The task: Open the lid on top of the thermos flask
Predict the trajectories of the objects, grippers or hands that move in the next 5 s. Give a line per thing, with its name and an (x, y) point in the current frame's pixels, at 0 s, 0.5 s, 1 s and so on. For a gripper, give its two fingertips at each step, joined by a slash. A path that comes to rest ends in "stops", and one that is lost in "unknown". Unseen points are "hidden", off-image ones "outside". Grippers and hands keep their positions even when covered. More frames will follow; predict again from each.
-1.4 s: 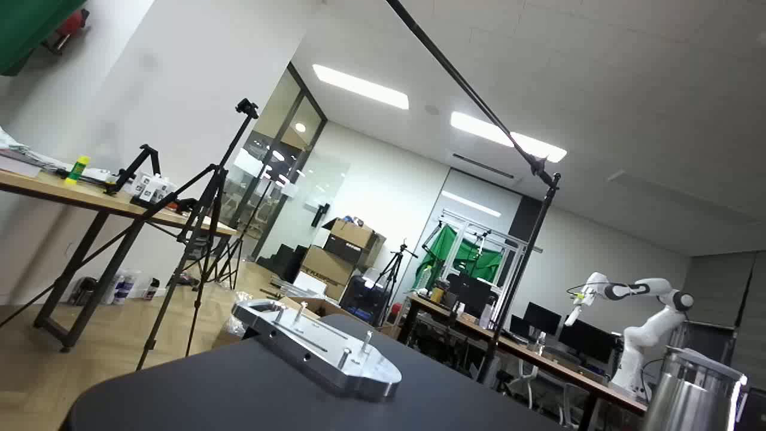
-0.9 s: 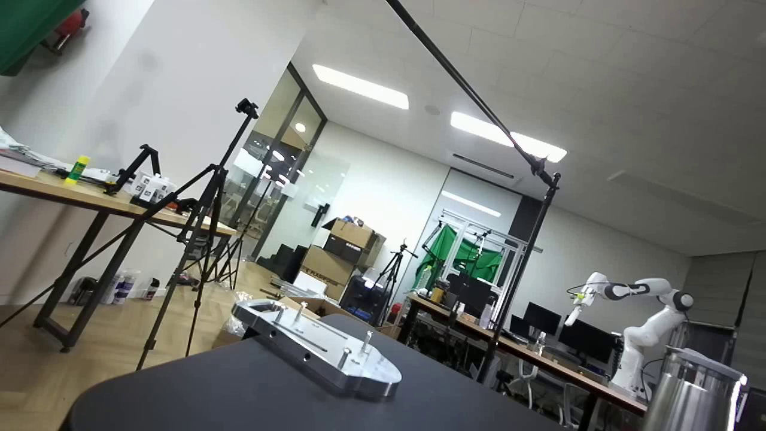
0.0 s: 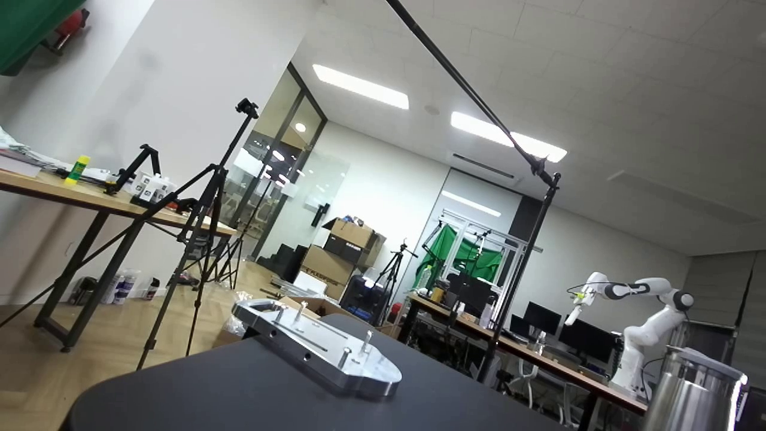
robot gripper: outside outside outside outside outside (728, 347)/(731, 348) (715, 345)/(718, 346) (706, 350)/(710, 352) stops

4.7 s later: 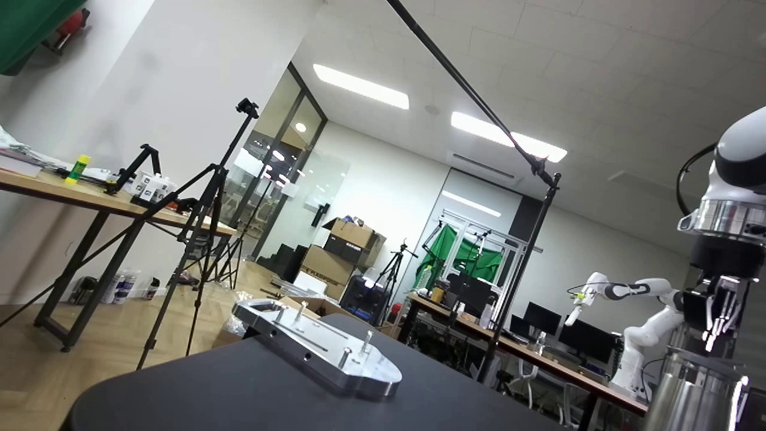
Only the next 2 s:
robot gripper: (706, 348)/(710, 351) (705, 345)/(709, 346) (706, 330)/(711, 333) outside outside

